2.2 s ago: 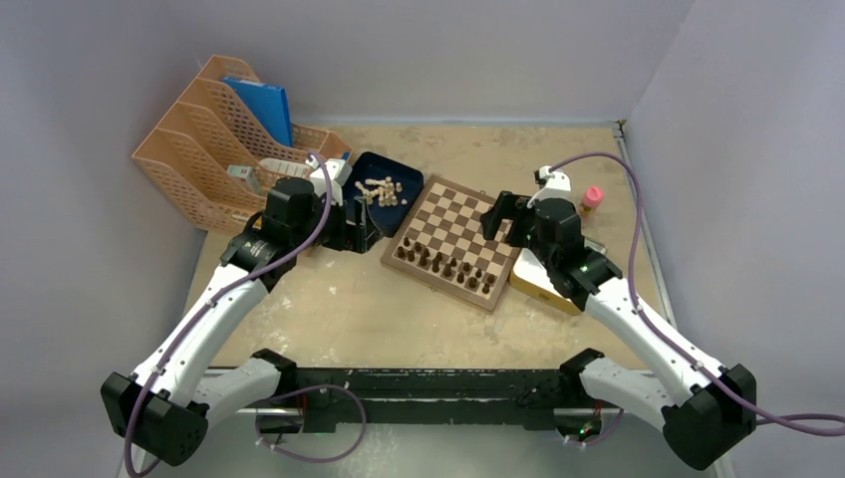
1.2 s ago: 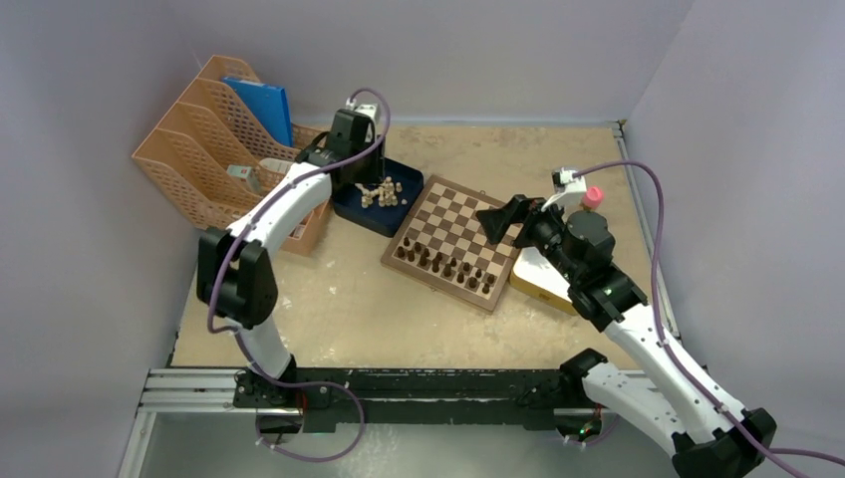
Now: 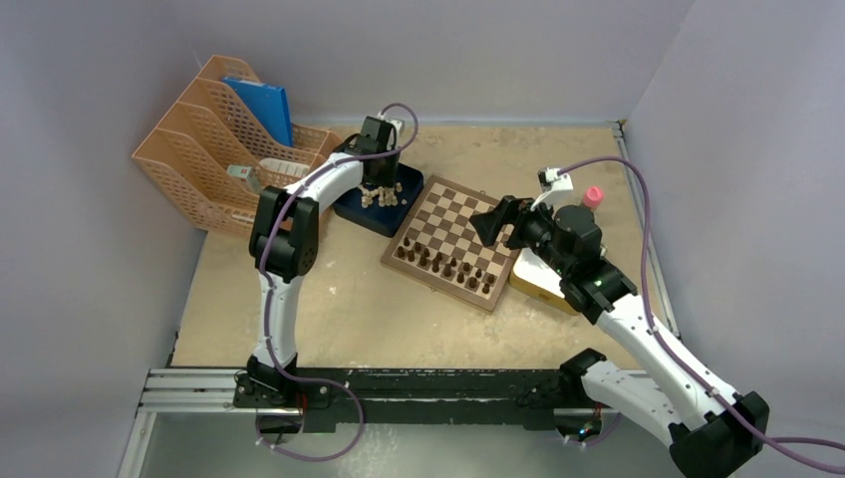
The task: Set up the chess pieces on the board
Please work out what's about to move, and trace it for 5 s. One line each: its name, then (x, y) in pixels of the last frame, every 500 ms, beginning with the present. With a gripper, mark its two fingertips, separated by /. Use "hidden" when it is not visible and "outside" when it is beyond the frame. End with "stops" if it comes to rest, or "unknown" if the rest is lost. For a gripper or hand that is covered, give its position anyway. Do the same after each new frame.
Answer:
robot's left gripper: (384, 181)/(392, 183) (386, 184)/(390, 184) (383, 180)/(386, 181) (402, 173)/(406, 174) (439, 177)/(442, 178) (450, 192)/(453, 193) (457, 190)/(460, 191) (459, 188)/(465, 191) (456, 186)/(470, 193) (441, 164)/(455, 170) (380, 165)/(391, 167)
robot's right gripper: (472, 217)/(504, 213) (474, 215)/(506, 212) (474, 216)/(506, 212) (477, 217)/(509, 213) stops

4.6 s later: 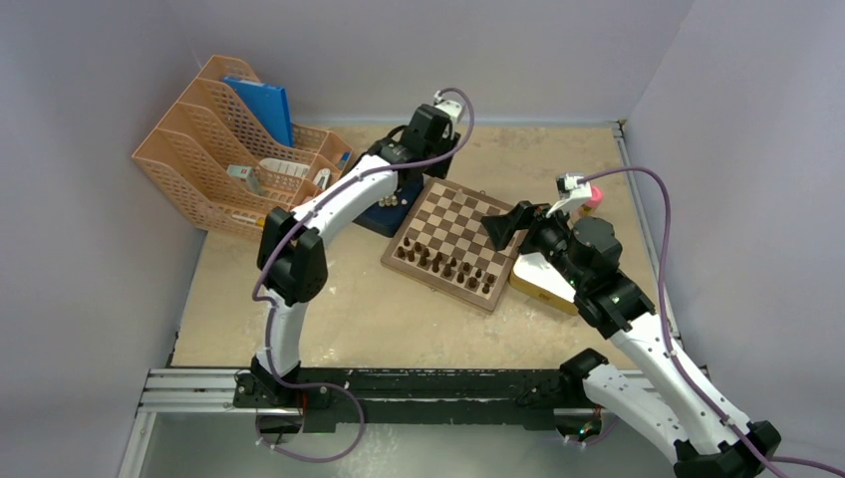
light wooden chess piece: hidden (368, 198) (368, 198) (368, 198) (368, 198) (365, 193) hidden hidden hidden hidden (473, 223)
robot's left gripper: (430, 159)/(444, 165) (370, 168)/(380, 169) (363, 182)/(372, 183) (362, 191)/(371, 192) (365, 194)/(371, 194) (364, 194)/(368, 194) (378, 175)/(382, 175) (447, 188)/(451, 189) (464, 215)/(468, 218) (460, 220)/(469, 224) (448, 204)/(467, 210)

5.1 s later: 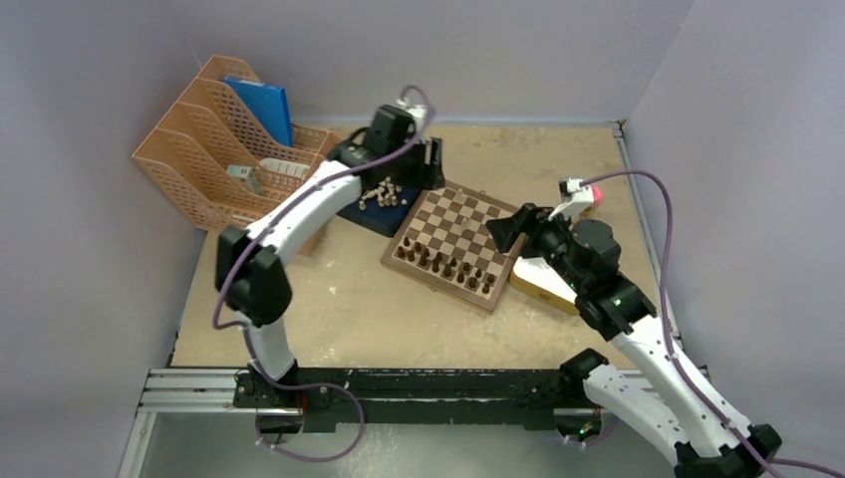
robot's left gripper: (423, 181)/(446, 185) (354, 189)/(384, 191) (344, 223)/(371, 222) (345, 246)/(371, 246) stops
robot's right gripper: (488, 221)/(516, 220) (469, 225)/(489, 226) (459, 223)/(475, 224) (459, 221)/(467, 221) (471, 210)/(476, 211) (495, 206)/(500, 206) (493, 206)/(497, 207) stops

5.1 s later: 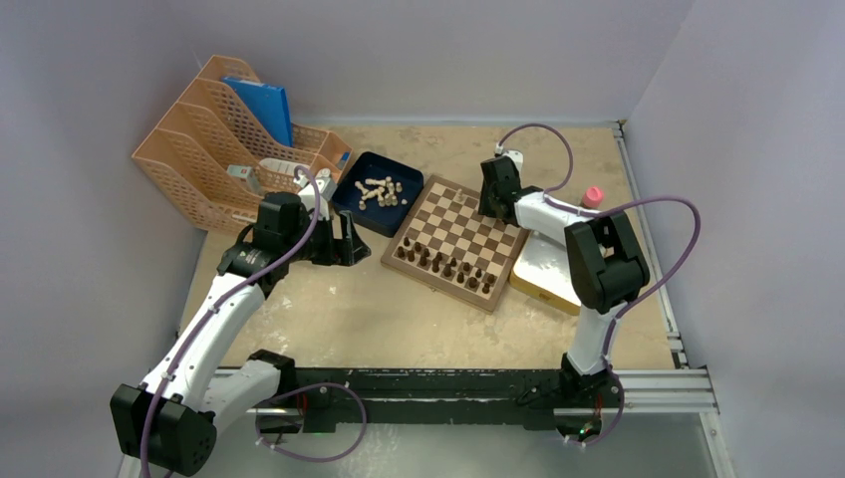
robot's left gripper: (342, 247)/(369, 250) (342, 247)/(369, 250) (341, 247)/(369, 250) (340, 249)/(368, 251) (339, 248)/(369, 251) (323, 238)/(354, 242) (316, 235)/(348, 239) stops
robot's right gripper: (486, 208)/(499, 209) (487, 207)/(498, 209) (485, 208)/(497, 209) (488, 203)/(502, 205) (466, 171)/(480, 172) (399, 172)/(410, 171) (383, 194)/(395, 189) stops

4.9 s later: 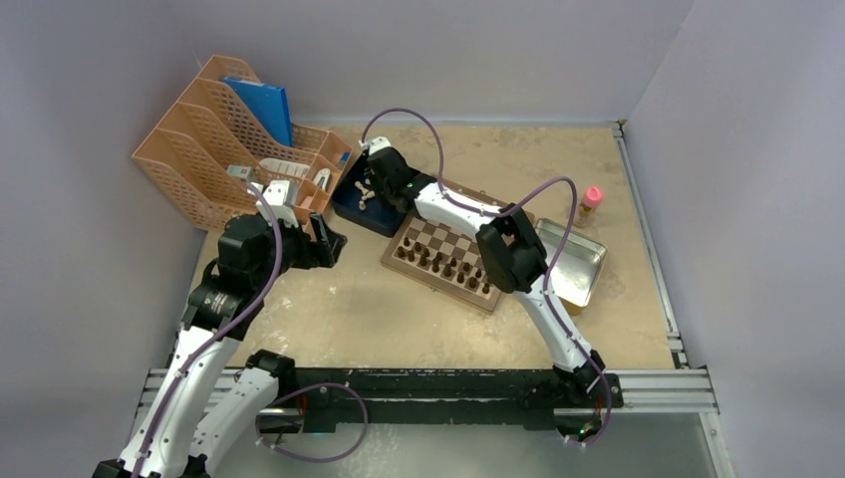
robot's right gripper: (383, 194)/(390, 190) (382, 195)/(390, 190) (383, 195)/(392, 191) (383, 195)/(392, 190) (385, 190)/(394, 186) (385, 195)/(393, 191) (387, 195)/(391, 193) (390, 171)/(395, 169) (449, 177)/(454, 176) (516, 202)/(521, 202) (510, 205)/(514, 206)

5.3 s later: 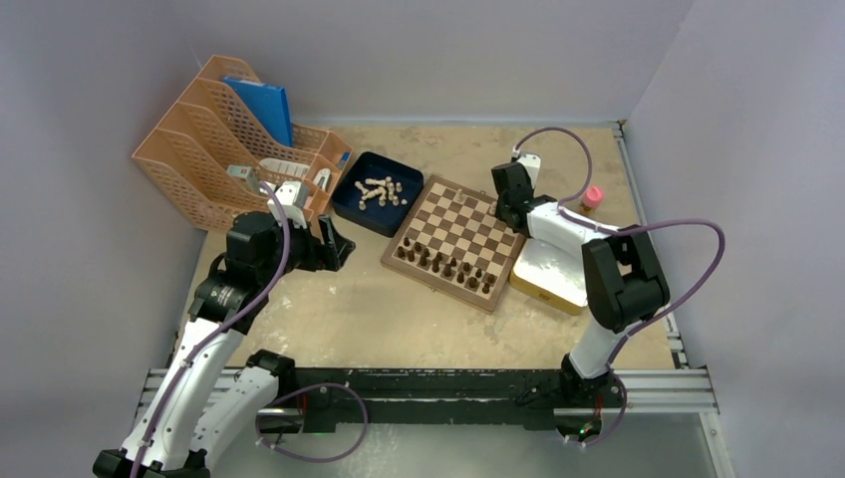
robot's right gripper: (508, 209)/(513, 210) (505, 208)/(510, 209) (504, 208)/(510, 209) (502, 208)/(512, 210) (501, 189)/(513, 192) (434, 169)/(445, 169) (384, 190)/(392, 187) (383, 191)/(391, 187) (387, 194)/(393, 191) (389, 193)/(392, 191) (385, 164)/(388, 163)

